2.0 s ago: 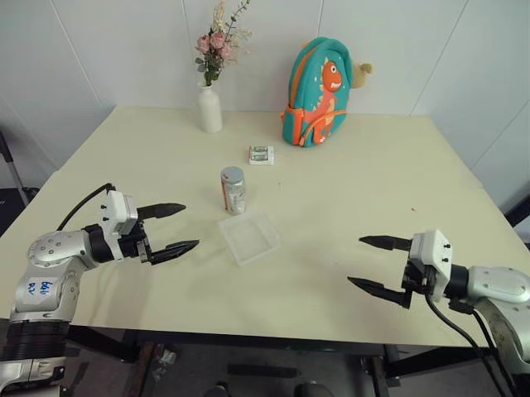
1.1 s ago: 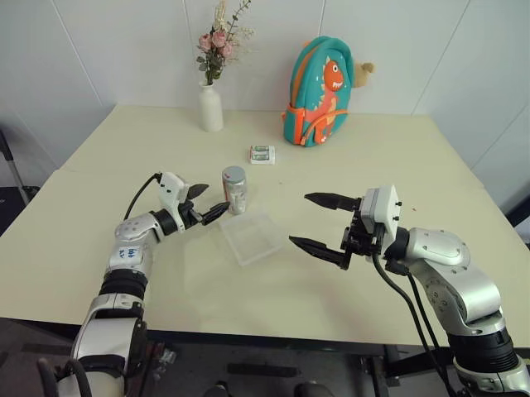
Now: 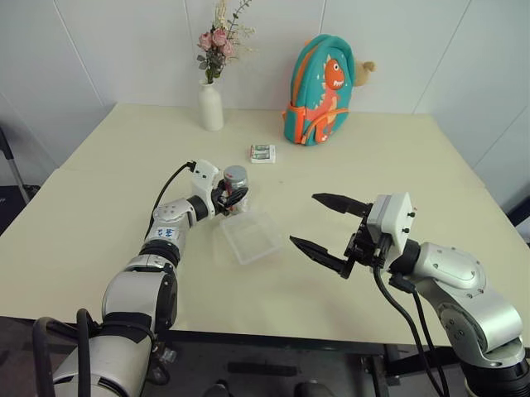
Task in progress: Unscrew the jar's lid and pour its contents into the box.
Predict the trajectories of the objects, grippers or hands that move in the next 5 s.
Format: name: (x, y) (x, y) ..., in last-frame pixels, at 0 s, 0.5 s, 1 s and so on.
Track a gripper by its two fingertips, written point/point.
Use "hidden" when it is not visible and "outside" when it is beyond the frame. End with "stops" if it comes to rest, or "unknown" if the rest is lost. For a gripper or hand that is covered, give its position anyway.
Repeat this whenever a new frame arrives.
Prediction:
silver jar with red label: (237, 191) (213, 170) (230, 208) (253, 213) (252, 214) (251, 215) (251, 235) (251, 234) (244, 229) stops
round gray lid: (235, 174) (210, 151) (227, 188) (251, 192) (249, 193) (248, 194) (251, 213) (250, 212) (240, 206) stops
left gripper: (234, 178)/(248, 189) (210, 156)/(225, 167) (233, 193)/(245, 211) (253, 198)/(263, 218) (253, 198)/(262, 218) (252, 199)/(261, 220) (256, 215)/(263, 244) (255, 214)/(263, 243) (246, 211)/(258, 237) stops
right gripper: (311, 195)/(289, 237) (311, 194)/(288, 234) (278, 176)/(258, 218) (257, 175)/(234, 210) (260, 173)/(236, 204) (249, 181)/(235, 206) (245, 197)/(248, 230) (245, 190)/(249, 226) (242, 170)/(238, 212) (226, 184)/(219, 224) (226, 179)/(218, 219)

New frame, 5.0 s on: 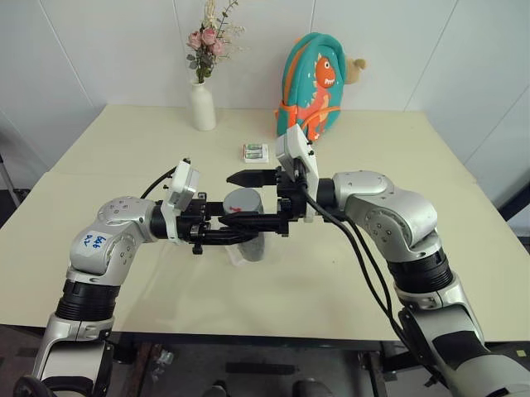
right gripper: (226, 179)/(218, 219) (290, 173)/(285, 207) (262, 175)/(254, 210) (232, 176)/(219, 213) (283, 170)/(274, 203) (241, 178)/(233, 216) (230, 175)/(222, 213) (242, 180)/(234, 217) (258, 180)/(251, 217) (261, 187)/(259, 222) (241, 182)/(236, 218)

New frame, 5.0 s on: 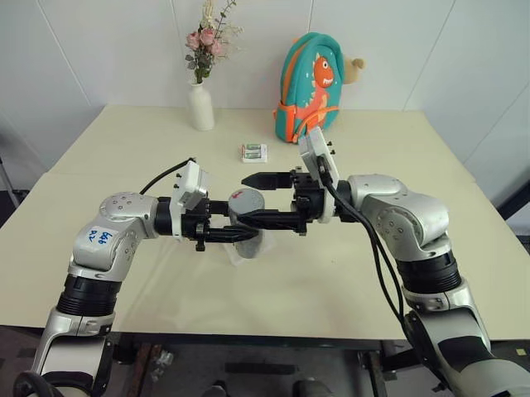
silver jar with red label: (247, 226) (246, 226) (243, 227) (233, 221) (230, 207) (208, 186) (206, 170) (216, 157) (211, 151) (170, 153) (123, 195)
round gray lid: (246, 203) (263, 191) (306, 163) (348, 212) (354, 238) stops
left gripper: (252, 208)/(259, 233) (251, 209)/(258, 234) (247, 210)/(256, 235) (237, 205)/(246, 227) (233, 193)/(243, 213) (207, 174)/(220, 192) (202, 164)/(219, 172) (215, 155)/(229, 153) (209, 151)/(222, 147) (171, 150)/(170, 139) (109, 188)/(134, 191)
right gripper: (241, 182)/(236, 218) (251, 175)/(245, 198) (295, 150)/(285, 162) (348, 200)/(332, 210) (352, 215)/(331, 229) (315, 191)/(300, 220) (299, 198)/(286, 229) (304, 198)/(289, 225) (304, 196)/(287, 221) (307, 198)/(291, 226) (315, 203)/(304, 239)

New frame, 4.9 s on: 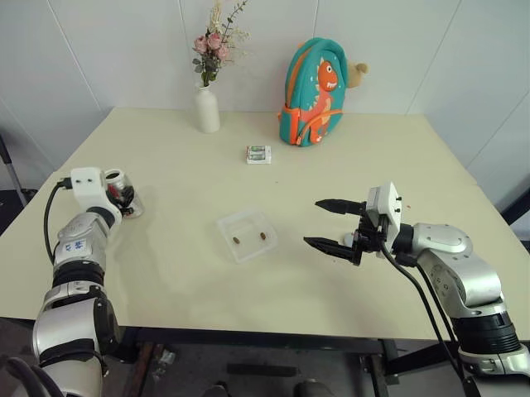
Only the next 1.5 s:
left gripper: (111, 185)/(132, 189) (103, 199)/(138, 199) (127, 201)/(154, 223) (163, 207)/(180, 244)
right gripper: (315, 203)/(303, 238) (318, 207)/(306, 241) (326, 215)/(316, 250) (332, 220)/(325, 257)

